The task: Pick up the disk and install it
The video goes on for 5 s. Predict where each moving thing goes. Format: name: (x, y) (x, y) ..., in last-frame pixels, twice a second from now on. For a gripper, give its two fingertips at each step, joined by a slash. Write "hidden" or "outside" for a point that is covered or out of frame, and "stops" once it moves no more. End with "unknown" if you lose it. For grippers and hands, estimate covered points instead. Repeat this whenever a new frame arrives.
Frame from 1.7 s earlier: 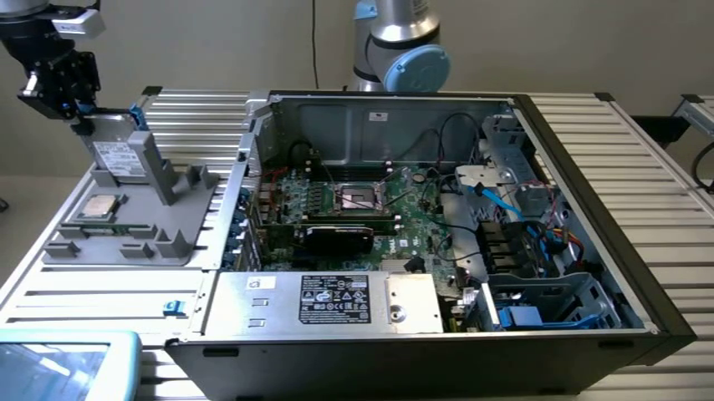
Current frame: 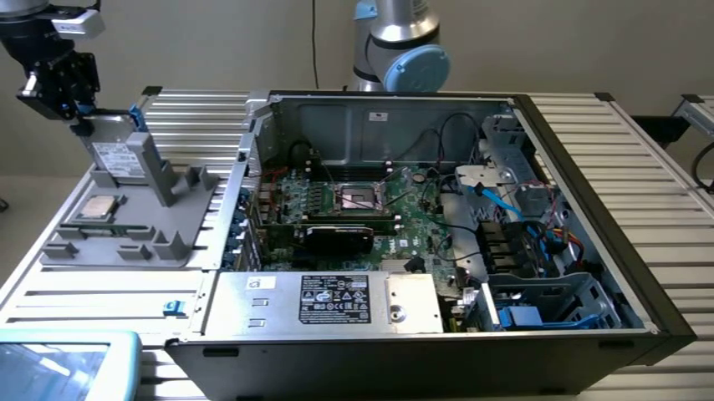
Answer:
gripper: (77, 135)/(87, 124) (77, 135)/(87, 124) (77, 134)/(87, 124) (78, 134)/(87, 124) (77, 133)/(87, 122) (75, 130)/(85, 119) stops

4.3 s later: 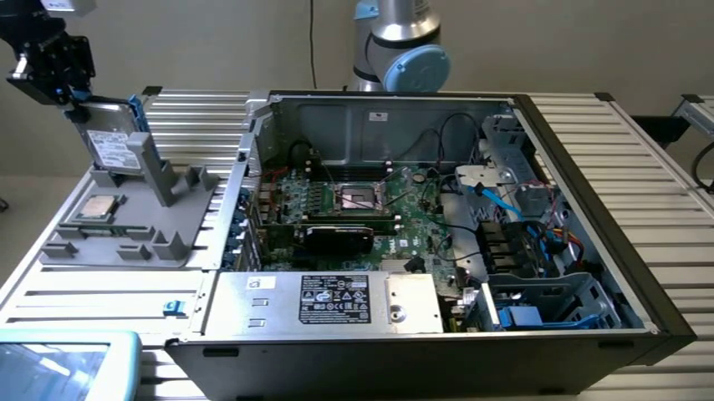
gripper: (73, 121)/(83, 111) (74, 124)/(84, 113) (76, 128)/(86, 118) (78, 132)/(88, 121) (75, 135)/(90, 118) stops

